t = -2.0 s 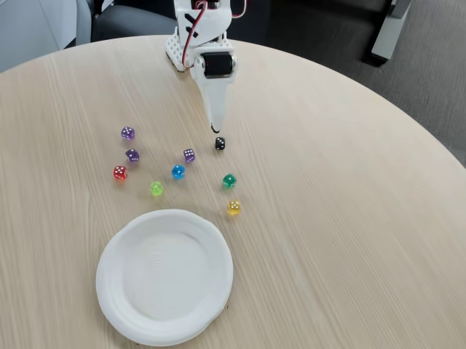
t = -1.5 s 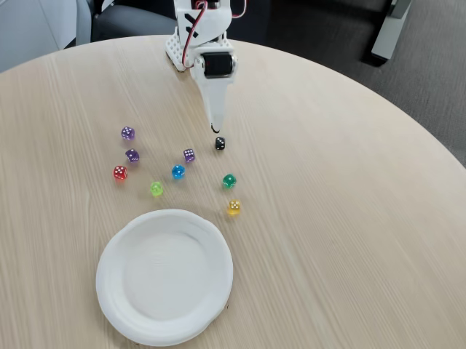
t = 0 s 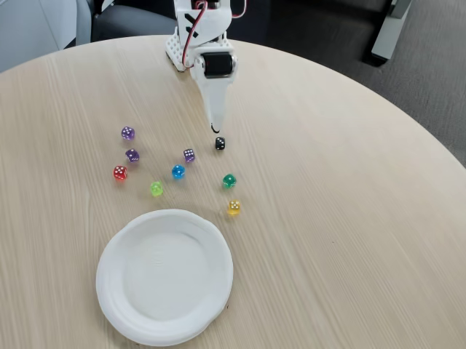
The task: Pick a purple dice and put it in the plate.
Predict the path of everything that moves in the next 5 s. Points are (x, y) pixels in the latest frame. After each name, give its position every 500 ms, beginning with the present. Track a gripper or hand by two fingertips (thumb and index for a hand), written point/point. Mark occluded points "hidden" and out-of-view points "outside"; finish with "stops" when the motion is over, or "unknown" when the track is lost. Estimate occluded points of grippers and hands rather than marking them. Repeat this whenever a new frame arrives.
gripper: (215, 130)/(215, 130) (217, 130)/(217, 130) (219, 130)/(218, 130) (222, 119)/(219, 120) (227, 101)/(225, 102) (236, 131)/(236, 131) (239, 178)/(239, 178) (240, 179)/(240, 179) (221, 180)/(221, 180) (153, 179)/(153, 179) (90, 163)/(94, 160)

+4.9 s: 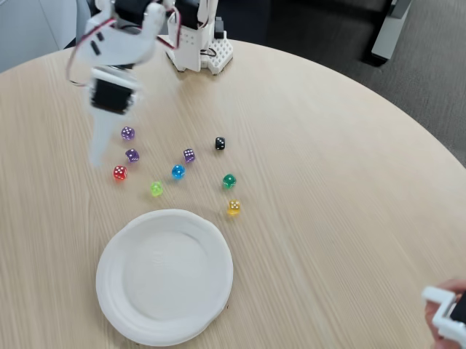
gripper: (98, 166)/(101, 163) (51, 143)/(58, 140) (67, 134)/(74, 127) (92, 114)/(98, 105) (105, 105)/(111, 93) (111, 107)/(119, 94) (121, 116)/(128, 101) (132, 123)/(137, 106) (136, 123)/(142, 105) stops

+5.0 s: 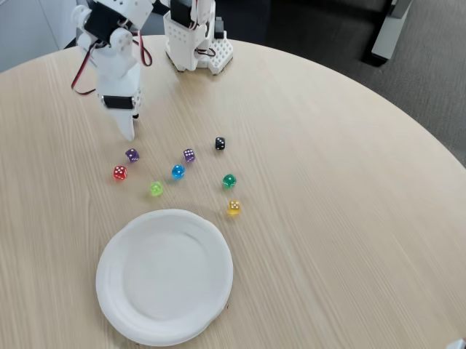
purple die: hidden (128, 125) (128, 125) (126, 126) (127, 125) (111, 126) (86, 128) (53, 106) (23, 70) (18, 41) (119, 80)
gripper: (136, 123)/(143, 106) (135, 123)/(144, 107) (132, 126)/(142, 112) (128, 129)/(135, 120) (128, 129)/(131, 125) (122, 131)/(125, 127) (85, 135)/(89, 132) (50, 117)/(56, 116) (26, 83)/(32, 84) (13, 41)/(20, 45) (120, 87)/(123, 88)

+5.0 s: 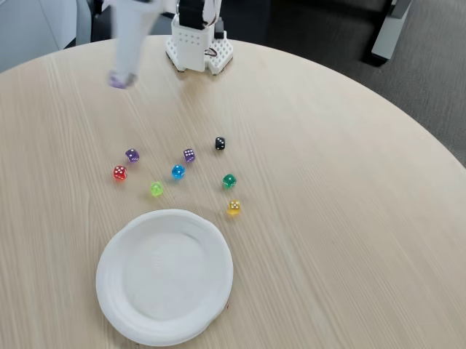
purple die: (119, 80) (216, 92) (253, 90) (210, 109) (191, 126) (184, 162) (185, 185) (127, 187) (127, 196) (151, 202) (174, 209)
operator's hand: outside outside outside outside outside outside outside (403, 343)/(386, 324) (380, 345)/(363, 321) outside outside
gripper: (120, 87)/(123, 88) (219, 100)/(218, 100) (269, 96)/(266, 95) (209, 114)/(209, 112) (190, 115)/(190, 114) (189, 164)/(189, 162) (189, 190)/(189, 186) (135, 192)/(137, 188) (132, 200)/(134, 196) (125, 205)/(127, 202) (173, 213)/(174, 209)

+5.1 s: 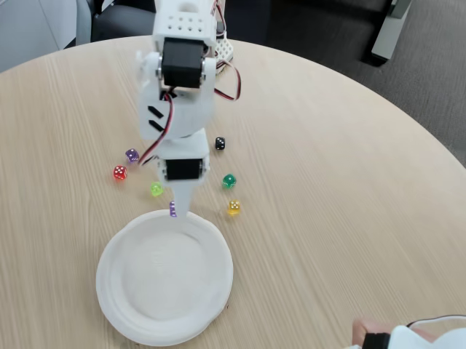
purple die: (176, 209) (178, 212) (179, 213) (179, 212) (180, 206) (177, 218) (174, 235) (186, 250) (202, 265) (209, 270) (209, 270)
white plate: (165, 277) (165, 277) (165, 276) (165, 276) (166, 276) (173, 288) stops
gripper: (177, 213)/(178, 209) (180, 217)/(181, 213) (181, 218)/(182, 213) (181, 218)/(182, 213) (182, 210)/(182, 206) (178, 224)/(179, 219) (175, 236)/(175, 232) (174, 248)/(173, 237) (175, 227)/(175, 227) (179, 149)/(179, 149) (185, 96)/(185, 96)

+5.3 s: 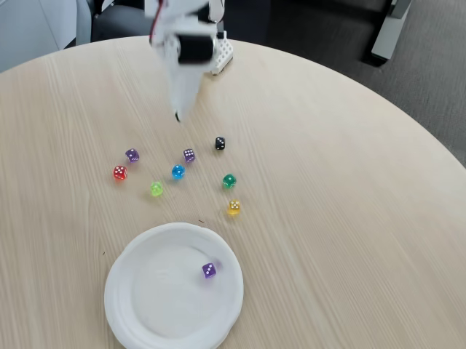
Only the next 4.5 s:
gripper: (185, 122)/(185, 122) (188, 140)/(188, 140) (193, 130)/(193, 129) (194, 121)/(194, 121) (195, 117)/(193, 117) stops

